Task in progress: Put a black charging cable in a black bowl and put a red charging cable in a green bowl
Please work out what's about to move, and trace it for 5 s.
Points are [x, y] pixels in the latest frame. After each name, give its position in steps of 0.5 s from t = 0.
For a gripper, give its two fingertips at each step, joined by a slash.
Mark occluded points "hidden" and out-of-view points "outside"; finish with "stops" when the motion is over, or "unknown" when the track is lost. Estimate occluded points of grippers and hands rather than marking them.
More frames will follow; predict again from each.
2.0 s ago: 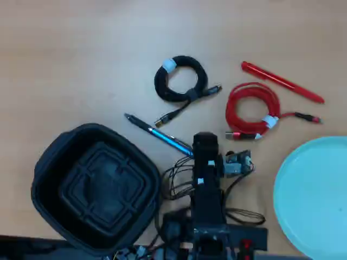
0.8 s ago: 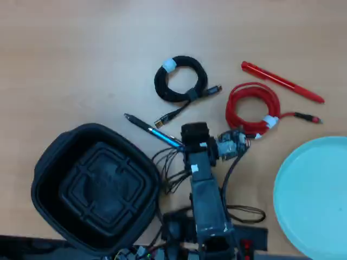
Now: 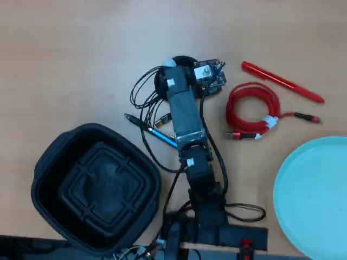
black coiled charging cable: [183, 84] [183, 84] [183, 84] [183, 86] [183, 90] [173, 88] [161, 84] [144, 95] [107, 145] [91, 179] [88, 188]
robot gripper: [180, 87]/[182, 94] [177, 80]/[183, 102] [178, 81]/[184, 107] [179, 86]/[183, 106] [180, 93]/[182, 103] [171, 96]/[173, 104] [158, 98]/[162, 106] [140, 109]/[145, 116] [114, 153]/[121, 158] [94, 182]/[102, 184] [89, 191]/[97, 192]

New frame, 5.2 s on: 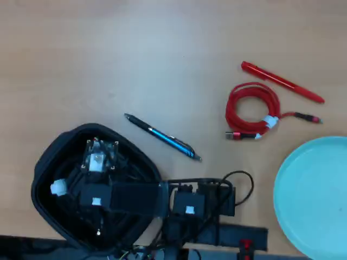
black coiled charging cable: [87, 192] [97, 190] stops
red coiled charging cable: [257, 112] [257, 112] [257, 112] [257, 112] [257, 112] [257, 112] [257, 112] [256, 112] [257, 111] [262, 110] [267, 109]
robot gripper: [87, 194]/[95, 195] [79, 193]/[99, 195] [94, 141]/[111, 152] [168, 74]/[175, 97] [230, 90]/[225, 111] [230, 91]/[226, 114] [233, 95]/[228, 114] [240, 100]/[235, 115] [240, 102]/[237, 111] [241, 101]/[239, 109] [243, 99]/[241, 107]

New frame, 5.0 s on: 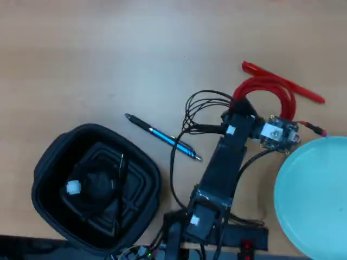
red coiled charging cable: [267, 109] [307, 137] [333, 160] [338, 180] [335, 188] stops
robot gripper: [243, 99]/[241, 107] [285, 125]/[279, 132] [329, 153]/[321, 156] [340, 172]/[333, 174] [336, 179]/[329, 181] [339, 180]/[327, 182] [345, 180]/[327, 182] [338, 151]/[318, 159] [310, 126]/[293, 138] [254, 118]/[247, 128] [223, 113]/[221, 121]

